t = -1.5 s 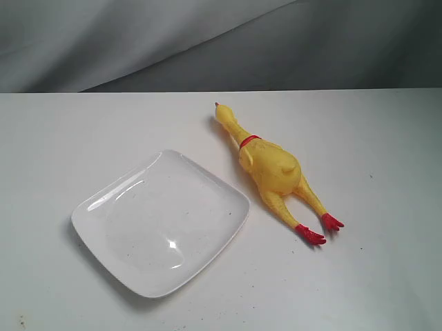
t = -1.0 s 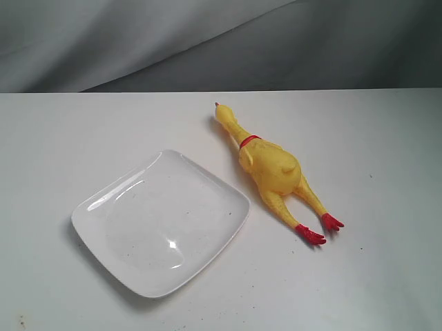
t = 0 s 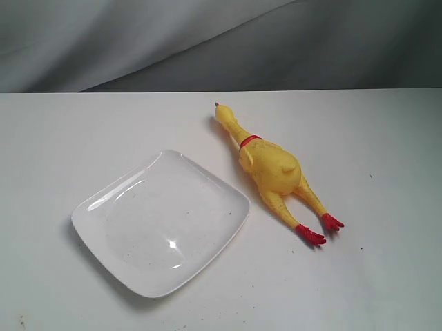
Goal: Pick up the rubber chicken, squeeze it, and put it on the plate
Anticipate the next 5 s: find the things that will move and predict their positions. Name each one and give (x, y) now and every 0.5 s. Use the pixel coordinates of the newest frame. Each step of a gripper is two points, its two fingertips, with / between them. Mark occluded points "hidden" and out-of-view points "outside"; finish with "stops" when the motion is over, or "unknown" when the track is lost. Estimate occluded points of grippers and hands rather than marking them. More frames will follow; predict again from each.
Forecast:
yellow rubber chicken: (274, 170) (274, 170) (274, 170) (274, 170) (273, 171) (272, 119) (217, 176) (209, 197) (205, 198) (200, 198) (198, 202)
robot's left gripper: outside outside outside outside outside outside outside outside (59, 140)/(83, 221) (132, 91)/(146, 173) (157, 140)/(169, 219)
robot's right gripper: outside (435, 54)/(435, 54) (339, 178)/(339, 178) (302, 202)/(321, 184) (307, 202)/(312, 196) (322, 139)/(327, 133) (290, 175)/(293, 166) (287, 200)/(289, 191) (281, 198)/(284, 189) (274, 200)/(277, 191) (271, 201)/(274, 191)

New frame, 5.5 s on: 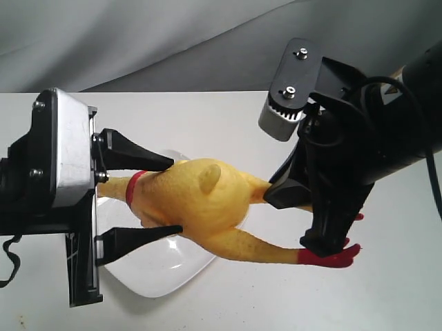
yellow rubber chicken: (197, 205) (194, 207) (194, 208) (195, 208) (193, 208) (193, 209) (193, 209) (194, 209) (179, 181) (168, 186) (182, 208)
robot's left gripper: (174, 165)/(181, 233) (177, 180)/(181, 223) (178, 181)/(183, 227) (179, 185)/(184, 225) (180, 182)/(185, 226) (178, 173)/(185, 245) (179, 189)/(183, 226) (175, 173)/(183, 234) (84, 23)/(125, 106) outside outside
robot's right gripper: (270, 200)/(273, 191) (270, 200)/(272, 191) (269, 200)/(272, 191) (269, 200)/(272, 191) (269, 200)/(272, 191) (269, 199)/(272, 191) (269, 199)/(272, 191) (269, 200)/(271, 191) (242, 175)/(245, 168) (214, 200)/(218, 196) (231, 219)/(235, 214)

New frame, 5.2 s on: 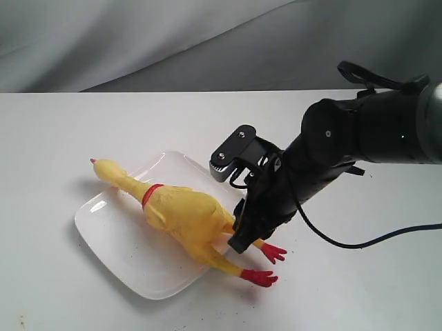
robot's right gripper: (238, 232)/(253, 212) (286, 146)/(286, 146) (357, 57)/(357, 57) outside outside outside outside outside stops

